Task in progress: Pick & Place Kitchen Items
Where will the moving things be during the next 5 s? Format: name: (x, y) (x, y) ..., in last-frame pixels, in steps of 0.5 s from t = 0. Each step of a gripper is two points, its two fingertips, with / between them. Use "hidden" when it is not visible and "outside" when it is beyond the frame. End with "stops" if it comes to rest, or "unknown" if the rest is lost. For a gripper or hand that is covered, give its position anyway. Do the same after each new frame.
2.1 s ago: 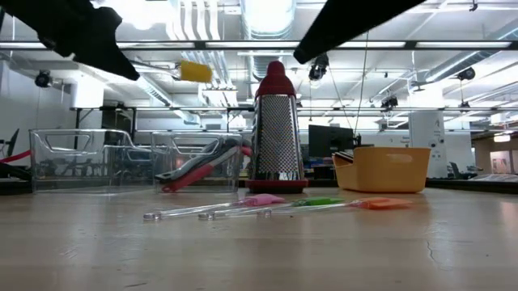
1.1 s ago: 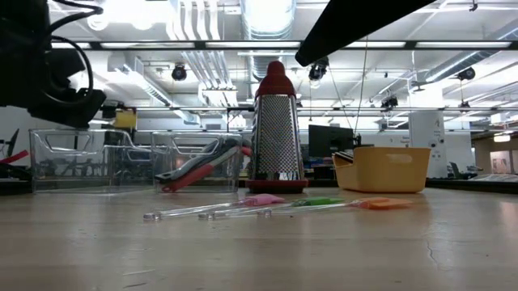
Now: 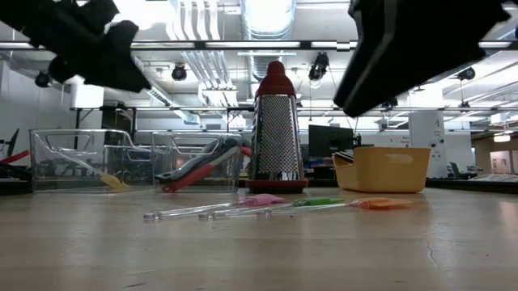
orange brush with clear handle: (336, 207) (336, 207) (336, 207) (336, 207) (336, 207) (336, 207) (319, 183) (303, 160) (288, 125) (273, 84) (268, 76)
robot's left gripper: (139, 87)/(149, 84) (168, 30)/(170, 17) (188, 41)/(189, 26) (189, 44)/(186, 28) (187, 46)/(181, 28) (186, 46)/(180, 28) (186, 46)/(180, 28) (186, 47)/(180, 30) (193, 58)/(189, 44) (198, 62)/(197, 47) (199, 52)/(199, 50)
robot's right gripper: (344, 113)/(336, 104) (379, 131)/(367, 124) (385, 107)/(380, 110) (385, 136)/(381, 138) (397, 188)/(379, 183) (393, 214)/(371, 202) (394, 224)/(384, 218) (378, 203)/(377, 203) (333, 128)/(332, 129) (329, 113)/(328, 114) (326, 113)/(325, 114)

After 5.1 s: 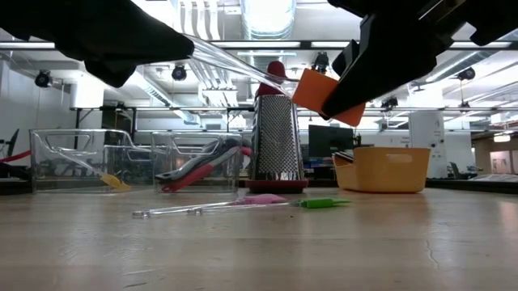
orange brush with clear handle: (267, 77) (265, 78) (218, 73) (193, 51) (182, 48) (155, 46) (140, 44) (171, 48) (137, 112) (133, 138) (120, 155)
robot's left gripper: (199, 51)/(199, 50) (201, 52)/(201, 51) (169, 51)/(169, 50) (147, 26)/(148, 26) (156, 26)/(156, 27) (125, 23)/(126, 24) (118, 27)/(120, 26) (140, 41)/(140, 41) (106, 96)/(108, 96) (103, 116)/(105, 116) (102, 117)/(105, 117)
robot's right gripper: (326, 114)/(325, 114) (332, 111)/(327, 116) (347, 116)/(343, 121) (345, 118)/(341, 125) (346, 118)/(343, 124) (344, 118)/(341, 123) (336, 110)/(335, 115) (339, 115)/(338, 118) (336, 116)/(336, 118) stops

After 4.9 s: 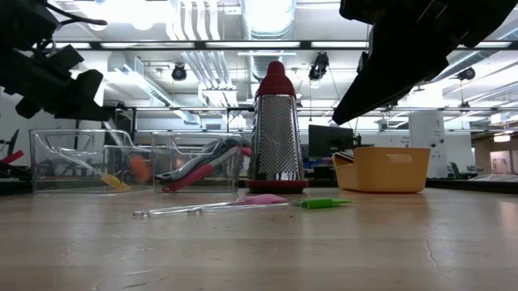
orange brush with clear handle: (125, 151) (104, 170) stops
green brush with clear handle: (270, 206) (270, 206) (270, 206) (270, 206) (270, 206) (270, 206) (268, 207) (267, 195) (261, 190) (258, 184) (251, 160)
robot's left gripper: (103, 118)/(105, 118) (102, 116)/(108, 115) (138, 87)/(143, 81) (155, 69)/(155, 59) (173, 44)/(169, 28) (183, 33)/(179, 16) (188, 39)/(184, 22) (188, 40)/(184, 23) (188, 46)/(184, 30) (187, 48)/(183, 34) (187, 76)/(183, 66)
robot's right gripper: (337, 118)/(335, 122) (336, 119)/(335, 121) (335, 119)/(334, 120) (332, 141)/(328, 140) (344, 170)/(335, 165) (336, 184)/(329, 179) (335, 216)/(327, 207) (336, 231)/(334, 230) (325, 208)/(324, 208) (323, 202)/(322, 202) (309, 178)/(309, 178)

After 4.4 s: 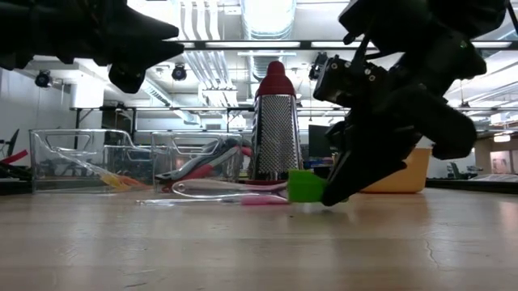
green brush with clear handle: (260, 188) (252, 164) (245, 140) (238, 120) (234, 112) (233, 107) (232, 105) (232, 104) (235, 109) (231, 116) (203, 99)
robot's left gripper: (188, 48)/(184, 32) (186, 70)/(182, 59) (197, 76)/(191, 63) (210, 90)/(204, 80) (203, 104)/(196, 94) (201, 109)/(194, 100) (201, 108)/(195, 100) (197, 103)/(196, 102) (204, 102)/(203, 101) (206, 111)/(206, 110) (178, 94)/(179, 94)
robot's right gripper: (323, 202)/(323, 202) (314, 189)/(314, 189) (298, 150)/(298, 150) (297, 139)/(297, 139) (291, 128)/(291, 128) (292, 127)/(292, 127) (292, 125)/(292, 125) (292, 125)/(292, 125) (293, 127)/(294, 128) (320, 124)/(319, 126) (327, 127)/(327, 129)

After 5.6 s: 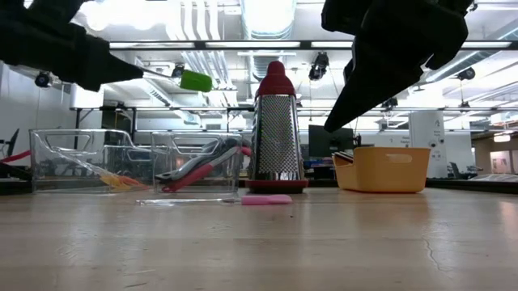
green brush with clear handle: (172, 77) (185, 22) (144, 46) (139, 84) (136, 109) (122, 132) (103, 168) stops
robot's left gripper: (142, 70)/(143, 70) (147, 17)/(147, 16) (119, 36)/(120, 36) (113, 77)/(114, 77) (108, 105)/(109, 105) (107, 106)/(110, 105) (109, 108)/(112, 107) (117, 98)/(128, 92) (144, 46)/(138, 30) (145, 45)/(136, 27) (151, 37)/(140, 17)
robot's right gripper: (328, 129)/(327, 130) (326, 129)/(326, 130) (323, 129)/(323, 131) (323, 129)/(323, 130) (320, 126)/(321, 129) (319, 125)/(320, 128) (317, 123)/(318, 126) (314, 122)/(314, 124) (314, 122)/(314, 125) (314, 122)/(314, 125) (302, 123)/(303, 125)

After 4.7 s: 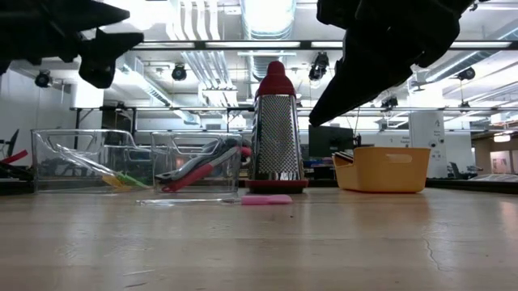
robot's left gripper: (146, 36)/(134, 16) (163, 31)/(152, 10) (183, 24)/(175, 4) (184, 26)/(175, 5) (184, 26)/(175, 5) (184, 26)/(175, 5) (183, 29)/(175, 9) stops
robot's right gripper: (312, 121)/(312, 124) (288, 121)/(290, 125) (281, 152)/(283, 152) (275, 184)/(279, 178) (271, 217)/(275, 206) (273, 222)/(275, 217) (269, 212)/(269, 211) (268, 178)/(268, 178) (280, 188)/(280, 187) (278, 192)/(281, 187) (282, 216)/(284, 210)

